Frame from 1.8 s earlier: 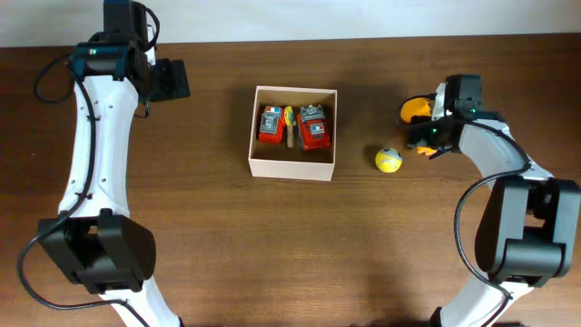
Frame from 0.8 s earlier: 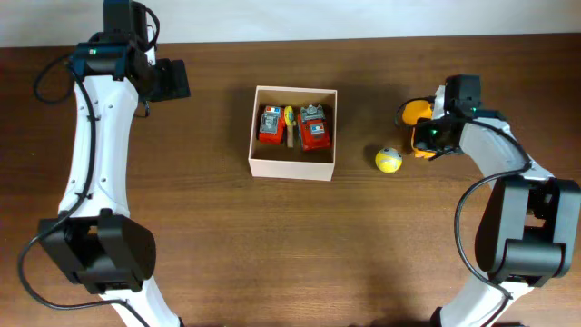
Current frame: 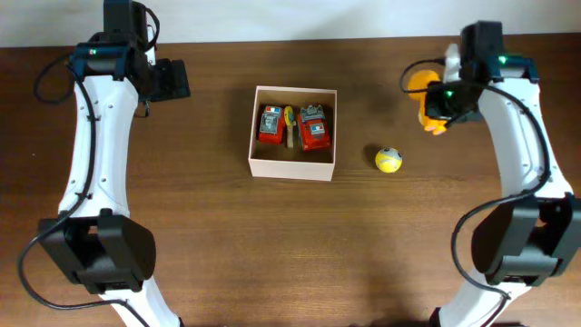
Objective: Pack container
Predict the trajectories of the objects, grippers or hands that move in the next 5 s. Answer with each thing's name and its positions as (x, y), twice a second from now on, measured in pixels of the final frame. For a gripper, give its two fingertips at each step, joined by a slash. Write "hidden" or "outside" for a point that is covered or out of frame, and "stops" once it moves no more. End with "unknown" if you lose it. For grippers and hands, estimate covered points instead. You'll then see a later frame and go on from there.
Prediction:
orange toy animal: (429, 101) (336, 106) (297, 120) (283, 139) (280, 144) (282, 148) stops
robot's right gripper: (427, 111)/(435, 111) (335, 115)/(348, 110) (305, 132)/(316, 123) (293, 147)/(299, 139) (285, 145)/(290, 136) (280, 155)/(294, 129) (272, 132)/(297, 101) (354, 106)/(392, 97) (368, 153)/(406, 152) (372, 163)/(405, 164) (379, 163)/(399, 164)

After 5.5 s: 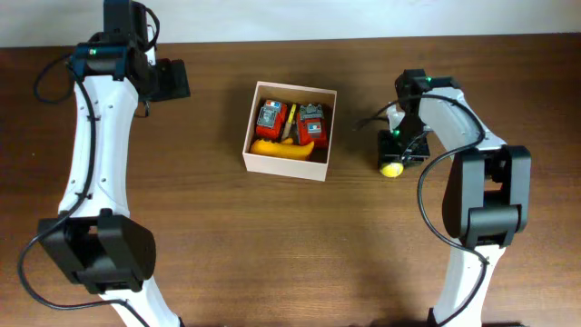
yellow ball: (391, 165) hidden hidden hidden (289, 132) (285, 134) (277, 141) (275, 145) (279, 146) (286, 130) (288, 133)
robot's right gripper: (381, 166)/(397, 167) (372, 126)/(389, 124) (311, 113)/(327, 106) (291, 122)/(306, 114) (282, 130)/(296, 122) (270, 138)/(284, 129) (253, 150)/(266, 140) (243, 157)/(273, 134) (244, 155)/(274, 132) (256, 130)/(288, 108) (263, 127)/(296, 106)

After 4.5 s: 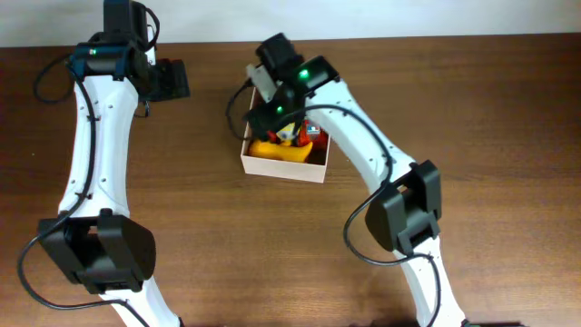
robot's left gripper: (135, 94)/(182, 86) (135, 94)/(182, 86) (135, 94)/(182, 86) (135, 94)/(182, 86) (135, 89)/(181, 81) (118, 86)/(164, 71) (112, 89)/(157, 72) (112, 90)/(157, 72) (112, 92)/(157, 74) (47, 73)/(104, 40) (84, 174)/(130, 144)
robot's right gripper: (256, 130)/(288, 108) (263, 127)/(296, 106) (279, 92)/(317, 71) (376, 77)/(423, 74) (411, 74)/(458, 80) stops

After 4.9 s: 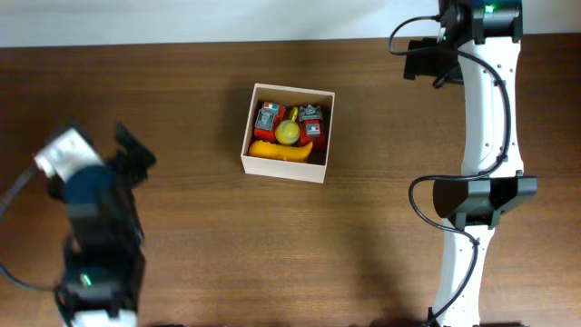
robot's left gripper: (75, 158)/(123, 126) (116, 205)/(163, 187) (129, 218)/(173, 203) stops
robot's right gripper: (414, 74)/(462, 80) (414, 74)/(462, 80) (414, 74)/(462, 80) (414, 74)/(462, 80) (414, 74)/(462, 80) (414, 74)/(462, 80) (405, 30)/(459, 36) (418, 69)/(478, 70) (412, 169)/(461, 165) (403, 196)/(450, 189) (398, 203)/(444, 195)

